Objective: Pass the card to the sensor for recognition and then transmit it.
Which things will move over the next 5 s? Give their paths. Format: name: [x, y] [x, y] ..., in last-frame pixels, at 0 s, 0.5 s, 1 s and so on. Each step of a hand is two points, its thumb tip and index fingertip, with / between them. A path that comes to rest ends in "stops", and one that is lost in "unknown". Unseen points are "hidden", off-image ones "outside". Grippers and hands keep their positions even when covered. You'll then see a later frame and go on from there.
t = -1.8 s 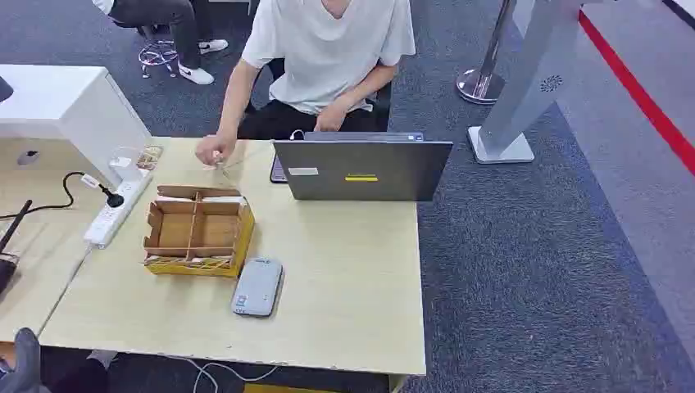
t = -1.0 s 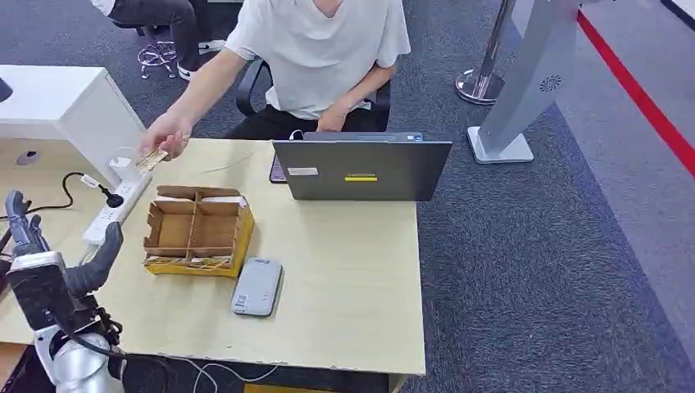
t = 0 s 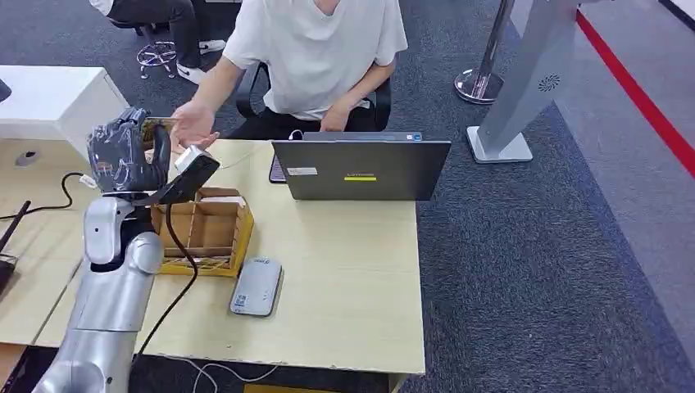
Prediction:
small yellow card: [161, 119] [174, 90] [238, 155] hidden [260, 245] [248, 264] [247, 271] [251, 281] [242, 210] [216, 150] [189, 113]
robot hand: [160, 126]/[142, 112] [167, 93]/[161, 78] [240, 165]/[243, 154] [264, 225]/[273, 213] [254, 250]/[260, 236] [241, 268]/[247, 256] [241, 276]/[245, 264] [245, 286]/[250, 273] [236, 215]/[240, 201] [210, 155]/[212, 141] [181, 124]/[183, 107]
human hand on the left: [169, 117]/[174, 141] [281, 119]/[273, 124] [262, 143]/[265, 155] [264, 145]/[269, 156] [266, 144]/[271, 156] [267, 144]/[273, 156] [267, 145]/[274, 157] [267, 145]/[274, 157] [262, 137]/[270, 149] [228, 122]/[234, 137] [189, 111]/[191, 129]
human hand on the right: [323, 122]/[323, 134] [318, 122]/[316, 134] [307, 123]/[305, 135] stops

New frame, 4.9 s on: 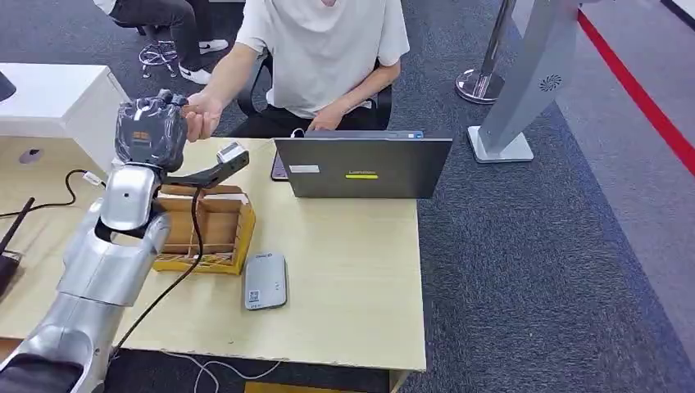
small yellow card: [185, 109] [206, 130] [228, 151] [250, 173] stops
robot hand: [179, 113]/[180, 99] [191, 168]/[194, 139] [202, 224]/[208, 179] [214, 279]/[221, 219] [212, 279]/[219, 220] [210, 279]/[216, 220] [206, 278]/[210, 220] [204, 278]/[207, 221] [185, 274]/[185, 248] [175, 273]/[174, 257] [175, 257]/[174, 244]
human hand on the left: [186, 107]/[188, 126] [203, 125]/[203, 139] [220, 142]/[218, 153] [238, 160]/[232, 166] [250, 154]/[248, 162] [263, 149]/[264, 158] [269, 145]/[273, 155] [266, 141]/[272, 153] [264, 139]/[271, 152] [264, 142]/[270, 154] [239, 177]/[226, 184]

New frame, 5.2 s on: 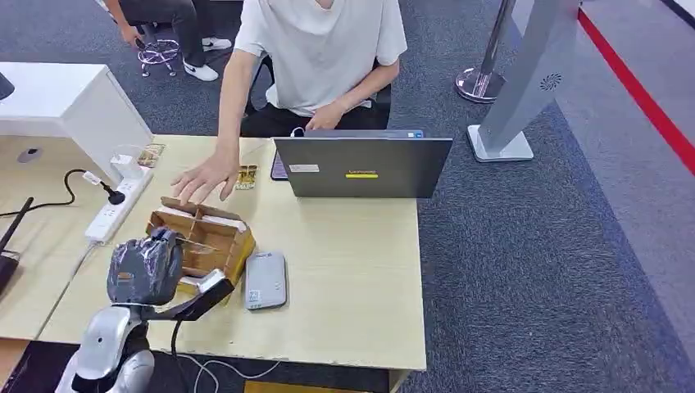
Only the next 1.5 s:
brown card in clear wrapper: [190, 243] [189, 179] [149, 127] [150, 138]
robot hand: [177, 246]/[176, 235] [169, 180]/[174, 169] [135, 131]/[126, 109] [135, 147]/[126, 110]
human hand on the left: [223, 199]/[197, 203] [214, 180]/[197, 195] [165, 130]/[167, 142] [154, 136]/[161, 145]

